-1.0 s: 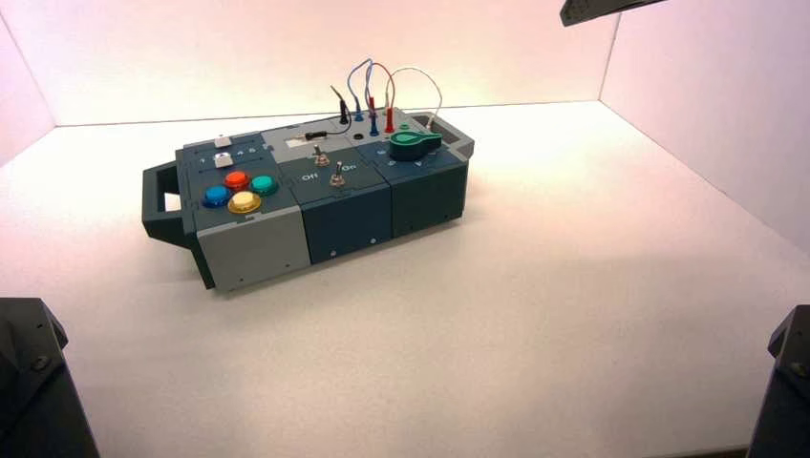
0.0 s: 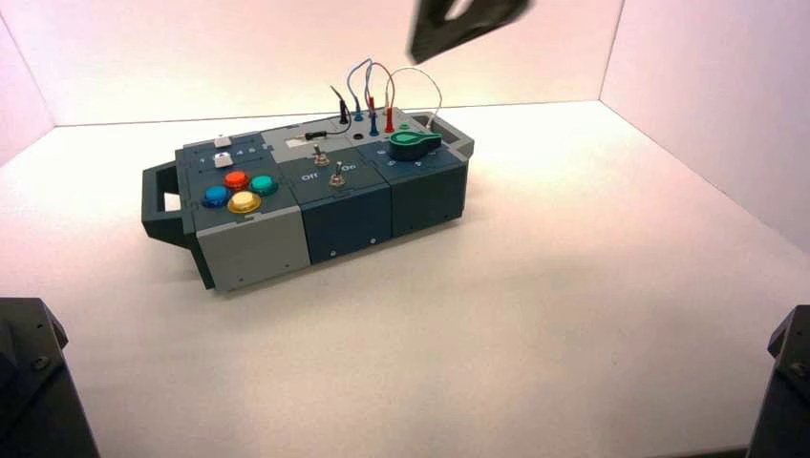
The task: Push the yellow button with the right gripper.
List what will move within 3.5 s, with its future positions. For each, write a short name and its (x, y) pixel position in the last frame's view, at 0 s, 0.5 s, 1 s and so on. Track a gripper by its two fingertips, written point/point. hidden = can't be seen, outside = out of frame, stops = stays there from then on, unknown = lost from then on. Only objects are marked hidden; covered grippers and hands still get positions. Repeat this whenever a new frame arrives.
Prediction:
robot's right gripper: (433, 44)/(433, 44) (313, 122)/(314, 122) (259, 143)/(260, 143) (237, 158)/(238, 158) (234, 177)/(234, 177) (236, 186)/(237, 186) stops

